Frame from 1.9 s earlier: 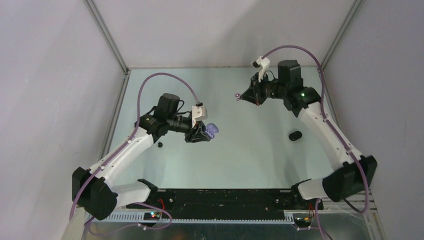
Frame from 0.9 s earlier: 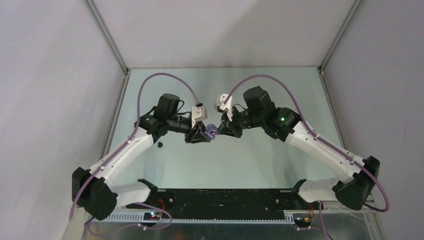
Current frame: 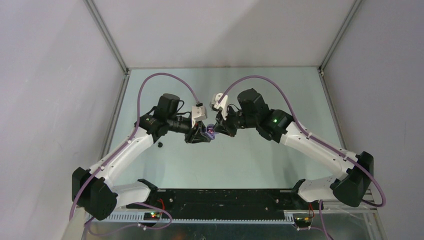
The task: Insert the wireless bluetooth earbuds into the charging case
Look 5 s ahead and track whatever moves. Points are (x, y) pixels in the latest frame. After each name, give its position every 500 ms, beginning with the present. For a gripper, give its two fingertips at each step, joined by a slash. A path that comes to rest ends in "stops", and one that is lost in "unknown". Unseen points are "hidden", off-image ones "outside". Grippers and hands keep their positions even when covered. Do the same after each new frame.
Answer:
purple earbud: hidden hidden hidden hidden hidden hidden hidden hidden (215, 132) (224, 135) (225, 135)
robot's right gripper: (213, 129)/(213, 129) (212, 130)/(212, 130) (210, 134)/(212, 130) (216, 128)/(216, 126) (224, 111)/(226, 109) (209, 113)/(211, 113) (202, 127)/(203, 126) (206, 126)/(208, 125) (214, 129)/(215, 129) (222, 133)/(224, 133) (227, 128)/(229, 128)

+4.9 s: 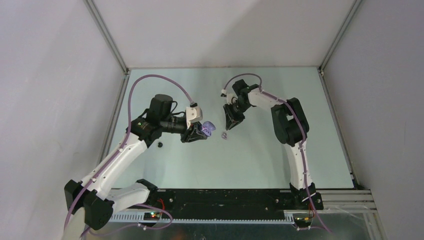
robot's right gripper: (227, 129)/(229, 129) (230, 130)/(231, 130) (228, 140)/(229, 139) (219, 143)/(220, 143) (218, 118)/(219, 118) (220, 126)/(220, 126) (224, 133)/(225, 132) (228, 138)/(229, 138) (232, 135)/(233, 134) (227, 138)/(228, 136) (228, 140)/(230, 137)

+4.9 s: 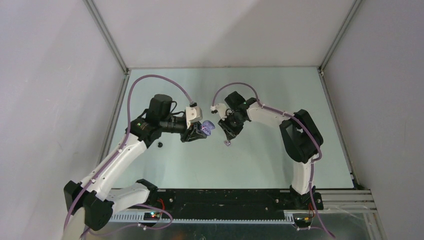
purple earbud: (227, 143) (228, 142) (229, 142) (230, 143) (230, 144) (230, 144) (230, 144) (230, 142) (232, 139) (235, 135) (235, 136)
robot's right gripper: (228, 139)/(230, 136) (228, 141)/(230, 138) (232, 136)/(234, 133) (231, 135)/(234, 131) (229, 141)/(231, 137) (231, 143)/(233, 138) (230, 144)/(232, 140) (231, 142)/(233, 138) (232, 138)/(234, 134) (236, 134)/(239, 130) (237, 131)/(240, 128)

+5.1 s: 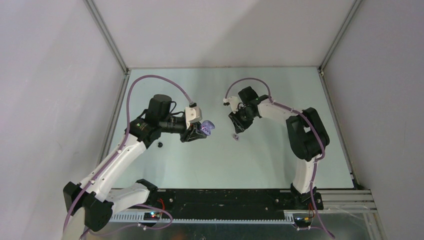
purple earbud: (235, 137) (235, 137) (233, 138) (227, 141) (225, 141) hidden (227, 138) (233, 137) (233, 131) stops
robot's right gripper: (237, 132)/(239, 129) (239, 132)/(241, 131) (235, 137)/(237, 136) (225, 140)/(227, 139) (226, 141)/(228, 140) (220, 148)/(222, 147) (220, 144)/(223, 141) (231, 140)/(234, 138) (238, 133)/(241, 131) (235, 132)/(238, 131) (228, 132)/(231, 130)

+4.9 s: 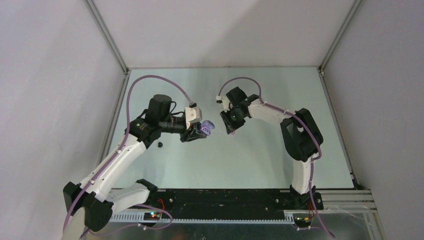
purple earbud: (233, 131) (233, 131) (234, 131) (236, 131) hidden (238, 136) (241, 135) (241, 136) (239, 138) (234, 147) (229, 150)
robot's right gripper: (228, 133)/(231, 131) (227, 132)/(230, 131) (232, 132)/(235, 131) (235, 134)/(236, 134) (231, 134)/(231, 133) (234, 137)/(235, 137) (240, 134)/(242, 134) (243, 128)/(245, 128) (242, 133)/(243, 132) (234, 148)/(235, 148) (230, 150)/(231, 149)

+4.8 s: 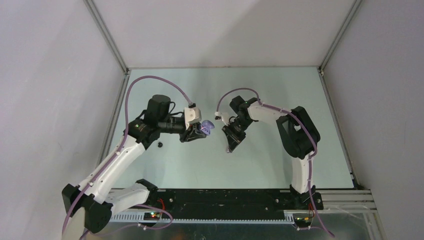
purple earbud: (229, 150) (229, 150) (231, 150) (235, 151) (236, 151) (236, 151) (236, 151) (237, 153) stops
robot's right gripper: (230, 151)/(231, 150) (230, 142)/(231, 141) (223, 149)/(223, 148) (232, 148)/(232, 147) (239, 147)/(240, 146) (237, 141)/(238, 140) (231, 143)/(232, 142) (238, 150)/(238, 149) (238, 152)/(239, 151) stops

